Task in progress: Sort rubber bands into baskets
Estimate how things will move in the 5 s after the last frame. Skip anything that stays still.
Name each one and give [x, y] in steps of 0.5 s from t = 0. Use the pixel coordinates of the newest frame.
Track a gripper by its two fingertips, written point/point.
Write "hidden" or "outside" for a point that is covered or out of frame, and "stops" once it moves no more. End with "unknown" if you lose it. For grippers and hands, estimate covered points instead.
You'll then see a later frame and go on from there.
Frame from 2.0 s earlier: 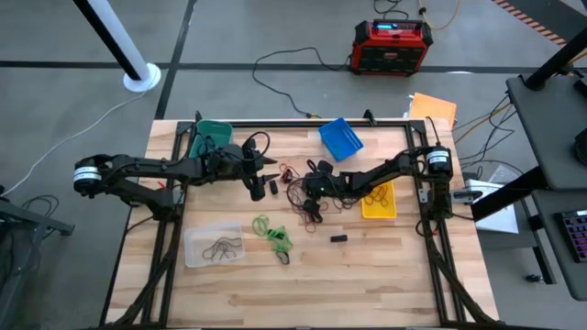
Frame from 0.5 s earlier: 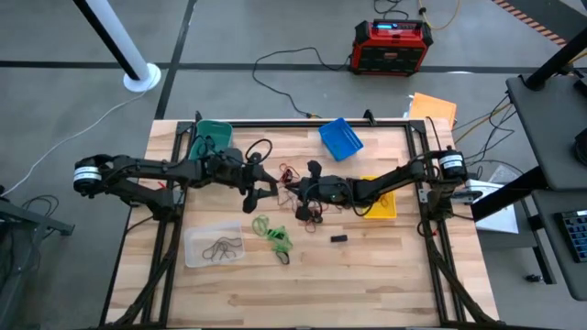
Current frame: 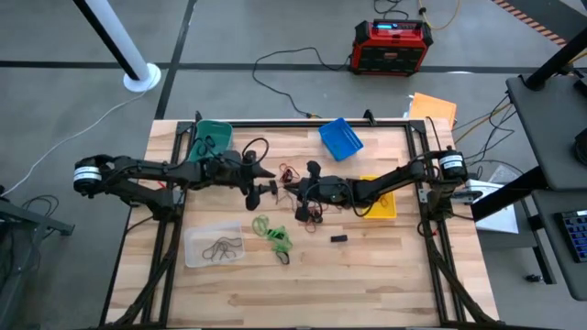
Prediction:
gray rubber band: [284, 198] [284, 199] [282, 199] [280, 200] hidden hidden [231, 238] stops
robot's left gripper: [276, 178]/[277, 188] [282, 187]/[283, 195] [283, 191]/[283, 191] [271, 201]/[271, 201] [218, 216]/[218, 216] [217, 240]/[217, 240] [219, 243]/[219, 243] [216, 232]/[217, 234] [234, 217]/[234, 226] [261, 204]/[259, 214] [261, 200]/[259, 210]
robot's right gripper: [284, 187]/[284, 187] [284, 188]/[284, 188] [284, 191]/[284, 189] [292, 187]/[295, 177] [294, 187]/[297, 177] [294, 189]/[297, 178] [294, 189]/[297, 179] [294, 189]/[297, 179] [296, 184]/[300, 174] [309, 188]/[312, 179] [301, 189]/[304, 180]

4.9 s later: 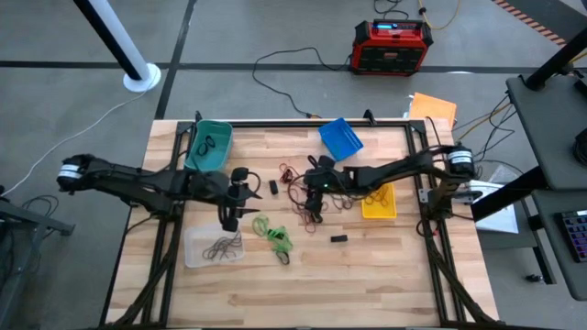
red rubber band: [288, 174] [288, 174] [288, 174] [290, 176] [309, 190] [371, 194] [375, 197] stops
robot's left gripper: [262, 200]/[260, 210] [259, 196]/[259, 206] [265, 191]/[264, 202] [265, 191]/[265, 201] [266, 191]/[265, 201] [268, 191]/[268, 201] [271, 191]/[271, 201] [271, 191]/[271, 201] [270, 184]/[271, 194] [266, 182]/[268, 191] [274, 186]/[278, 191]
robot's right gripper: [301, 188]/[304, 179] [295, 187]/[299, 179] [296, 189]/[296, 189] [291, 182]/[291, 182] [302, 181]/[302, 181] [356, 178]/[356, 178] [382, 186]/[382, 185] [378, 187]/[380, 185] [364, 187]/[368, 182] [349, 185]/[354, 179] [348, 184]/[354, 177]

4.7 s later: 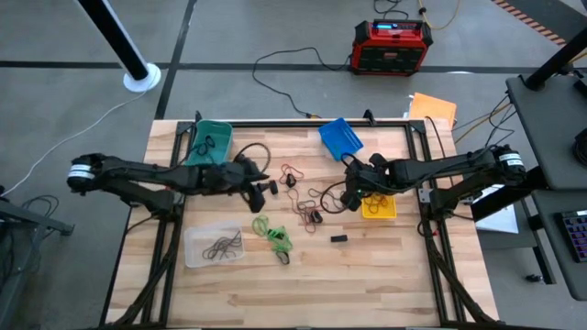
wide black rubber band: [273, 187] hidden hidden hidden hidden hidden hidden hidden hidden hidden [217, 150]
robot's left gripper: [270, 179]/[273, 185] [271, 185]/[277, 191] [268, 182]/[278, 189] [266, 183]/[276, 190] [267, 185]/[274, 190] [270, 189]/[270, 189] [241, 162]/[241, 162] [206, 135]/[206, 135] [201, 130]/[206, 133] [236, 153]/[240, 159] [258, 181]/[258, 188]
robot's right gripper: [349, 184]/[354, 177] [348, 182]/[354, 175] [348, 182]/[353, 173] [346, 182]/[351, 173] [345, 181]/[350, 173] [345, 181]/[350, 173] [342, 181]/[347, 173] [338, 181]/[343, 173] [336, 180]/[341, 172] [327, 179]/[332, 171] [312, 194]/[314, 185]

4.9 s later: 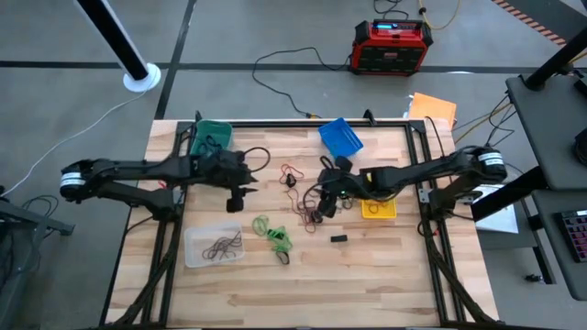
red rubber band: [308, 217] [308, 217] [308, 217] [308, 217] [308, 217] [308, 217] [308, 217] [308, 218] [309, 215] [313, 209] [327, 198]
robot's left gripper: [257, 182]/[257, 189] [260, 179]/[260, 186] [263, 180]/[264, 187] [266, 179]/[266, 187] [269, 178]/[269, 185] stops
robot's right gripper: [314, 189]/[318, 180] [327, 208]/[327, 199] [320, 213]/[319, 204] [320, 212]/[320, 212] [319, 197]/[319, 197] [324, 203]/[324, 202] [322, 215]/[322, 206] [321, 218]/[320, 214] [317, 210]/[317, 210] [316, 195]/[316, 195] [321, 184]/[321, 184]

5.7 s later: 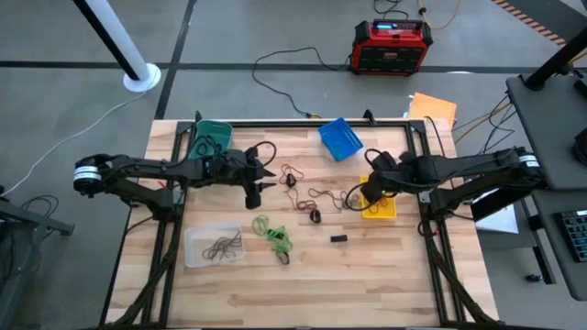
robot's left gripper: [276, 177]/[276, 184] [278, 173]/[279, 180] [279, 173]/[280, 180] [279, 173]/[280, 180] [279, 173]/[279, 180] [279, 173]/[279, 180] [279, 173]/[279, 180] [279, 173]/[279, 180] [274, 178]/[274, 185] [281, 186]/[281, 193] [292, 193]/[291, 200]
robot's right gripper: [376, 176]/[376, 176] [375, 195]/[375, 195] [376, 169]/[377, 169] [371, 168]/[378, 165] [368, 175]/[376, 171] [372, 171]/[372, 171] [372, 170]/[372, 170] [377, 188]/[382, 185] [351, 176]/[359, 170] [329, 188]/[334, 181] [329, 188]/[334, 181]

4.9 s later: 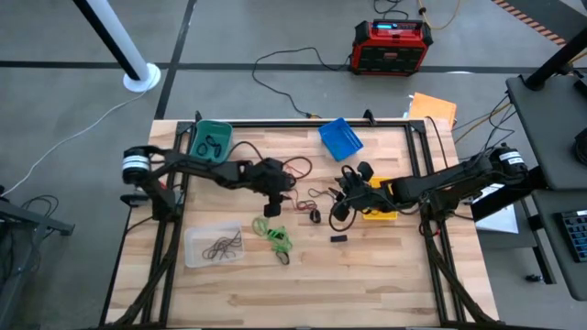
robot's left gripper: [291, 192]/[291, 199] [284, 202]/[282, 208] [269, 212]/[266, 218] [260, 211]/[259, 217] [260, 213]/[260, 213] [273, 205]/[273, 205] [261, 204]/[261, 208] [259, 210]/[259, 216] [263, 196]/[264, 198] [263, 204]/[262, 206] [262, 213]/[261, 216]

